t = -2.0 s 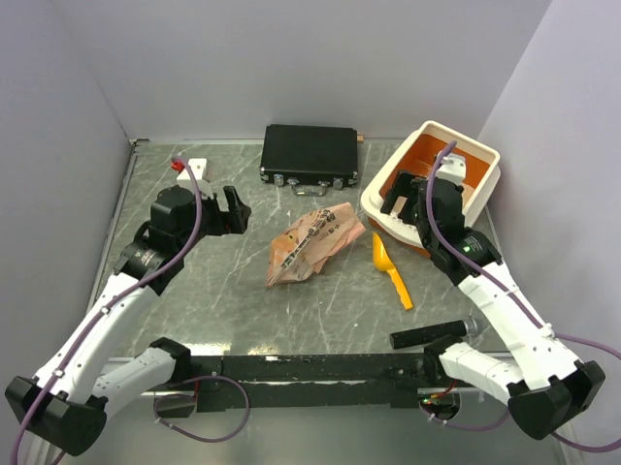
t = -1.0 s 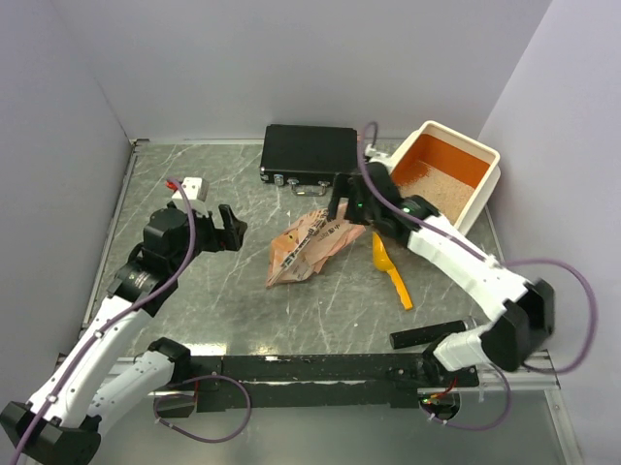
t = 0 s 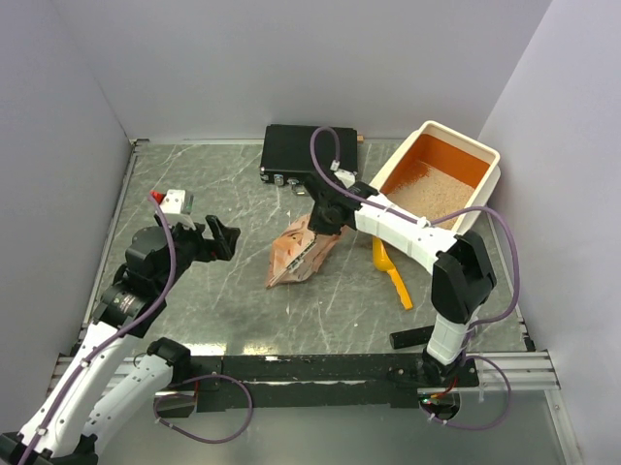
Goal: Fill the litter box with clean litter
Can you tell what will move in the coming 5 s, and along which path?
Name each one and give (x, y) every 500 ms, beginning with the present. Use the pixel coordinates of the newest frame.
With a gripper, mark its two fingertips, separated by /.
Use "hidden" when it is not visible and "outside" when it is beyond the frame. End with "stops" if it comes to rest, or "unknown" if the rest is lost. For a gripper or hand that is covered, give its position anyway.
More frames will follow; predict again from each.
peach cat litter bag: (303, 249) (298, 245) (271, 257) stops
long pale bag clip: (294, 260) (305, 254) (301, 256) (299, 255) (297, 255) (297, 255) (297, 255) (307, 258) (356, 262) (374, 292) (372, 295)
robot's right gripper: (317, 230)/(317, 230) (298, 218)/(298, 218) (266, 240)/(267, 239) (276, 243)/(286, 218) (301, 252)/(312, 229) (295, 258)/(305, 239) (296, 258)/(304, 243) (310, 252)/(310, 252) (360, 257)/(360, 257) (376, 285)/(376, 285) (367, 289)/(383, 286)

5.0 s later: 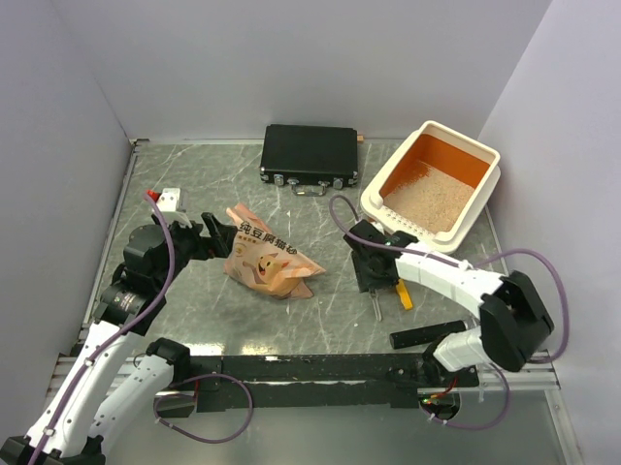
robot's left gripper: (203, 225)/(235, 227) (202, 218)/(235, 216) (202, 211)/(230, 202) (233, 213)/(246, 202) (252, 210)/(252, 210) (250, 226)/(250, 226) (257, 238)/(257, 238) (259, 240)/(259, 240) (259, 241)/(259, 241) (259, 234)/(260, 236) (201, 186)/(217, 186)
robot's right gripper: (367, 289)/(383, 286) (324, 260)/(349, 250) (316, 258)/(338, 247) (326, 273)/(347, 260) (328, 281)/(347, 269) (324, 271)/(344, 256) (298, 227)/(309, 198) (291, 235)/(286, 211) (272, 255)/(263, 233) (269, 244)/(269, 244) (272, 223)/(272, 223)

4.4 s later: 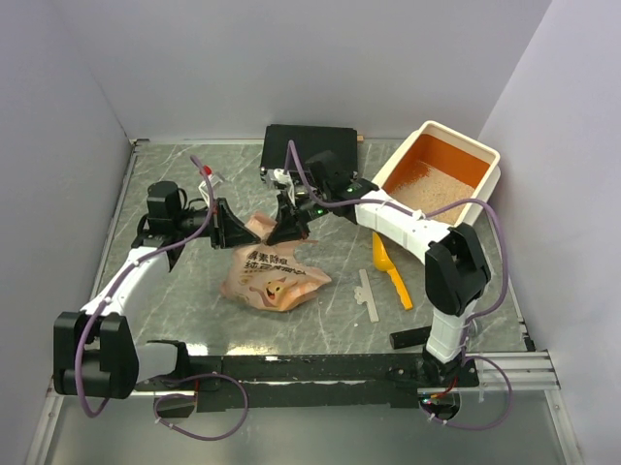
peach cat litter bag: (272, 265) (274, 260) (276, 255) (278, 251) (280, 245) (281, 242) (281, 242) (281, 242) (276, 246) (274, 248) (278, 244)
robot's left gripper: (260, 240)/(260, 240) (214, 184)/(228, 186) (190, 224)/(206, 221) stops
robot's right gripper: (267, 244)/(267, 244) (276, 225)/(276, 225) (251, 213)/(251, 213) (249, 220)/(255, 211) (343, 212)/(363, 200) (322, 243)/(338, 234) (311, 246)/(320, 237) (299, 262)/(305, 252) (298, 263)/(298, 263) (297, 252)/(297, 252) (291, 253)/(301, 240)

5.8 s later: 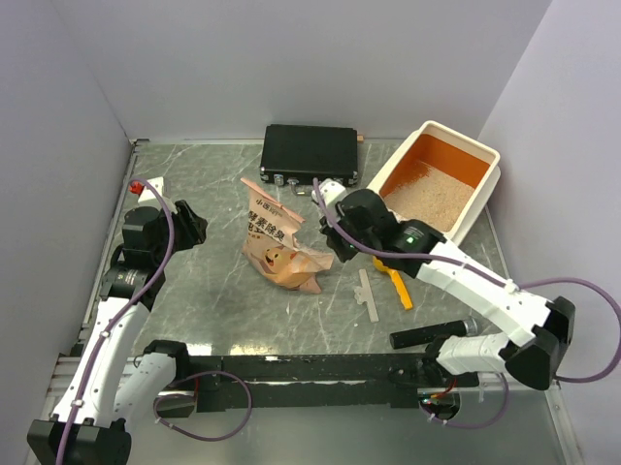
robot's right gripper: (329, 242)/(329, 242) (302, 236)/(302, 236) (294, 238)/(294, 238) (298, 243)/(298, 243) (306, 248)/(306, 248) (299, 259)/(299, 259) (293, 259)/(293, 259) (295, 254)/(315, 242) (296, 254)/(314, 240) (302, 249)/(305, 247) (289, 254)/(314, 237)

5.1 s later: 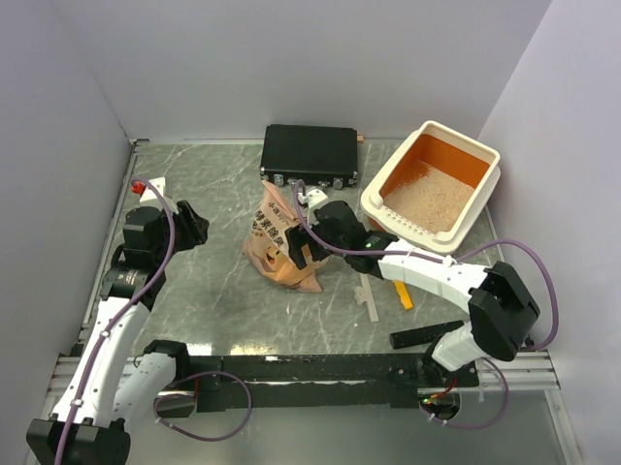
peach cat litter bag: (282, 243) (285, 242) (285, 241) (286, 242) (288, 244) (285, 249) (279, 260) (279, 251) (279, 243) stops
yellow plastic scoop: (390, 268) (390, 268) (390, 268) (390, 268) (390, 268) (390, 268) (390, 268) (388, 270) (387, 271) (386, 274) (369, 263)
robot's left gripper: (190, 225)/(207, 222) (195, 214)/(213, 212) (241, 177)/(257, 189) (265, 174)/(274, 201) (285, 187)/(288, 211) (277, 204)/(277, 204) (261, 228)/(261, 228) (259, 216)/(269, 239) (241, 221)/(261, 248) (242, 228)/(262, 250) (245, 230)/(261, 246)
robot's right gripper: (289, 254)/(314, 237) (314, 249)/(341, 227) (335, 270)/(361, 248) (340, 297)/(363, 276) (335, 312)/(354, 289) (335, 307)/(356, 285) (342, 270)/(373, 260) (362, 268)/(394, 265) (361, 263)/(384, 260) (367, 260)/(373, 259) (363, 250)/(363, 250)

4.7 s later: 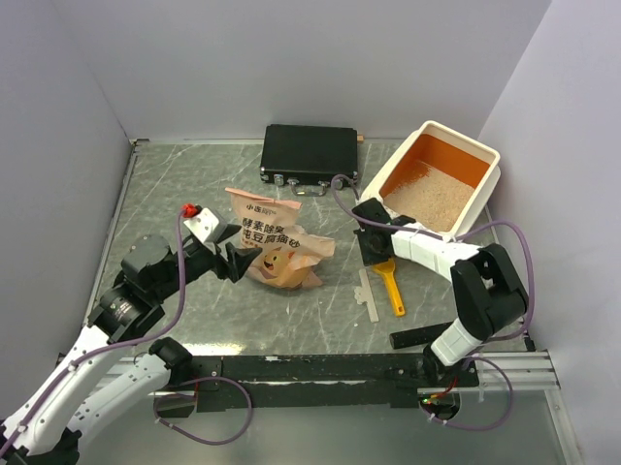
yellow plastic scoop: (387, 275) (355, 253) (344, 267) (331, 269) (315, 267) (309, 278) (302, 290) (297, 298) (298, 291) (301, 288) (310, 274)
robot's left gripper: (242, 228)/(261, 248) (250, 214)/(266, 228) (267, 232)/(279, 243) (269, 258)/(278, 267) (274, 261)/(280, 267) (275, 264)/(276, 264) (262, 283)/(262, 284) (257, 284)/(258, 285) (257, 280)/(257, 281) (258, 278)/(258, 280) (256, 256)/(264, 282)
robot's right gripper: (372, 262)/(372, 262) (335, 249)/(335, 249) (322, 300)/(322, 300) (311, 282)/(311, 282) (286, 275)/(286, 275) (293, 294)/(298, 269) (362, 269)/(384, 245) (327, 298)/(341, 274) (325, 305)/(334, 284) (325, 301)/(328, 293) (329, 292)/(333, 284)

